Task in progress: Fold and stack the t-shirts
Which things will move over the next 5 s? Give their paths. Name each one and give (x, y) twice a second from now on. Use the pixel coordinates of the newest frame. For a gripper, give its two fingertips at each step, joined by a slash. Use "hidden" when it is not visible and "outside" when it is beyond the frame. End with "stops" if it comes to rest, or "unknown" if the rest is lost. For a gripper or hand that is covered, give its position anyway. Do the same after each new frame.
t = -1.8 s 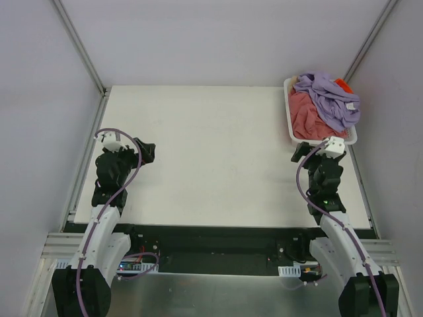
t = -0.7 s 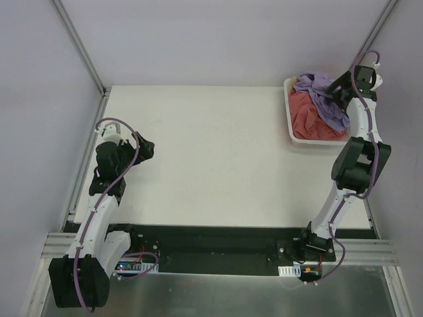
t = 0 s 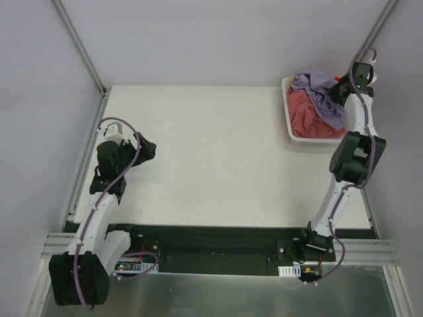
purple t-shirt: (328, 98) (298, 86) (235, 105) (227, 143) (223, 158) stops
robot's left gripper: (135, 151)/(154, 144) (139, 148)/(158, 143) (138, 145)/(157, 142) (135, 147)/(154, 142) (138, 153)/(156, 142) (143, 148)/(158, 138) (148, 144)/(158, 138) (156, 142)/(157, 141) (152, 147)/(152, 147) stops
robot's right gripper: (330, 95)/(330, 95) (331, 47)/(331, 47) (247, 60)/(247, 60) (252, 120)/(262, 122) (247, 147)/(269, 145) (228, 161)/(248, 154) (235, 161)/(256, 155) (237, 167)/(258, 160) (220, 180)/(235, 170) (221, 181)/(227, 176) (230, 174)/(231, 174)

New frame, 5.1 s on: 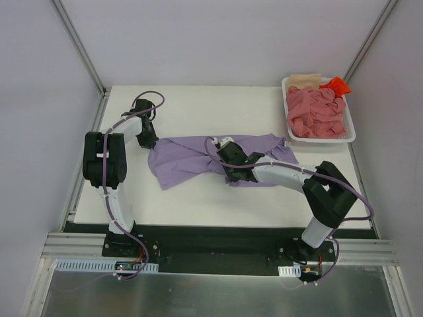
purple t-shirt: (222, 160) (224, 161) (218, 157) (233, 145) (213, 159) (203, 174) (213, 182) (213, 182) (213, 176) (210, 160) (208, 153)
robot's left gripper: (152, 147)/(152, 147) (150, 147)/(151, 147) (152, 121)/(152, 121) (107, 103)/(107, 104) (94, 73)/(94, 73) (119, 115)/(140, 108) (124, 122)/(146, 114) (142, 153)/(161, 144) (143, 149)/(161, 139) (140, 134)/(157, 124) (138, 133)/(155, 123)
robot's right gripper: (233, 175)/(233, 174) (251, 178)/(251, 178) (279, 142)/(279, 142) (354, 97)/(354, 97) (357, 47)/(357, 47) (246, 98)/(257, 95) (240, 120)/(261, 115) (246, 162)/(266, 160) (241, 151)/(260, 151) (236, 133)/(254, 133) (238, 132)/(256, 130)

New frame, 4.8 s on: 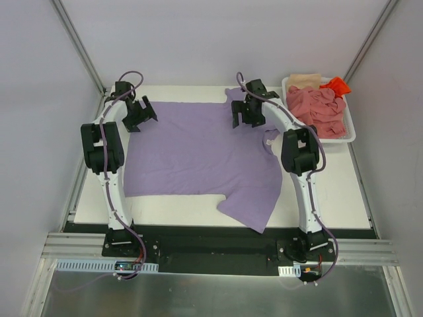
robot's left gripper: (140, 129)/(157, 119) (120, 163)/(138, 147) (122, 204)/(134, 184) (126, 202)/(134, 187) (128, 188)/(130, 184) (128, 189)/(129, 189) (130, 188)/(130, 188) (130, 188)/(130, 188) (130, 188)/(130, 188) (129, 189)/(130, 189) (127, 192)/(127, 191)
robot's right gripper: (235, 127)/(252, 126) (243, 154)/(263, 149) (249, 177)/(269, 172) (249, 177)/(269, 172) (250, 177)/(269, 172) (244, 192)/(264, 184) (244, 225)/(260, 214) (250, 226)/(263, 218) (252, 224)/(254, 222) (253, 220)/(253, 220) (257, 227)/(257, 227)

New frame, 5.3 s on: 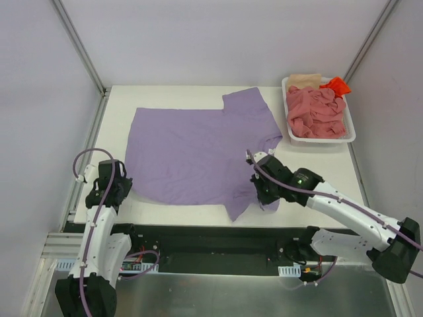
purple t-shirt: (207, 156) (207, 148) (209, 143) (209, 142) (209, 142) (209, 142) (208, 143) (207, 143) (210, 150) (214, 163) (215, 167)
robot's left gripper: (127, 185)/(128, 184) (129, 167)/(130, 166) (131, 153)/(131, 153) (124, 150)/(136, 131) (147, 166)/(160, 151) (146, 165)/(160, 150) (144, 165)/(158, 150) (142, 167)/(157, 152) (143, 181)/(157, 165) (150, 198)/(162, 183) (150, 205)/(160, 188)
robot's right gripper: (260, 197)/(260, 197) (262, 157)/(262, 157) (265, 141)/(265, 141) (254, 135)/(274, 129) (235, 167)/(254, 166) (229, 162)/(247, 163) (217, 132)/(235, 133) (231, 149)/(250, 149) (251, 182)/(272, 184) (265, 199)/(287, 202) (268, 201)/(290, 204)

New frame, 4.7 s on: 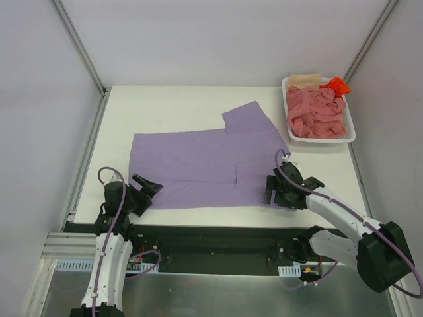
robot's left gripper: (150, 204)/(161, 187) (144, 200)/(156, 181) (128, 143)/(144, 126) (126, 134)/(142, 120) (126, 141)/(142, 129) (127, 141)/(143, 129) (127, 142)/(143, 130) (128, 135)/(140, 126) (131, 140)/(139, 135) (134, 141)/(135, 140) (136, 141)/(137, 141)
robot's right gripper: (267, 201)/(289, 205) (263, 178)/(286, 179) (248, 97)/(268, 101) (245, 102)/(261, 107) (242, 100)/(255, 106) (245, 106)/(250, 108) (246, 107)/(246, 107) stops

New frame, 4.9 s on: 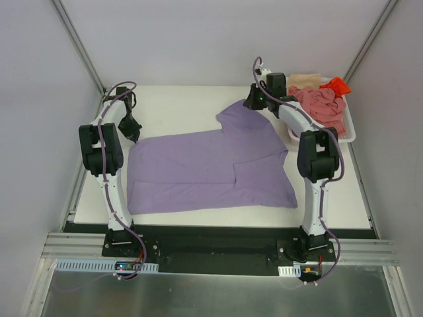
purple t-shirt: (213, 168) (213, 171) (213, 180) (213, 182) stops
robot's left gripper: (136, 141)/(136, 141) (134, 149)/(135, 148) (132, 163)/(132, 163) (129, 168)/(129, 168) (126, 182)/(128, 180) (122, 176)/(141, 160) (145, 180)/(164, 168) stops
robot's right gripper: (244, 104)/(244, 104) (253, 124)/(253, 124) (268, 142)/(268, 142) (276, 155)/(276, 155) (283, 173)/(284, 173) (279, 185)/(302, 188) (240, 192)/(260, 185) (243, 193)/(253, 189) (247, 189)/(248, 189) (247, 189)/(247, 189) (240, 190)/(245, 188)

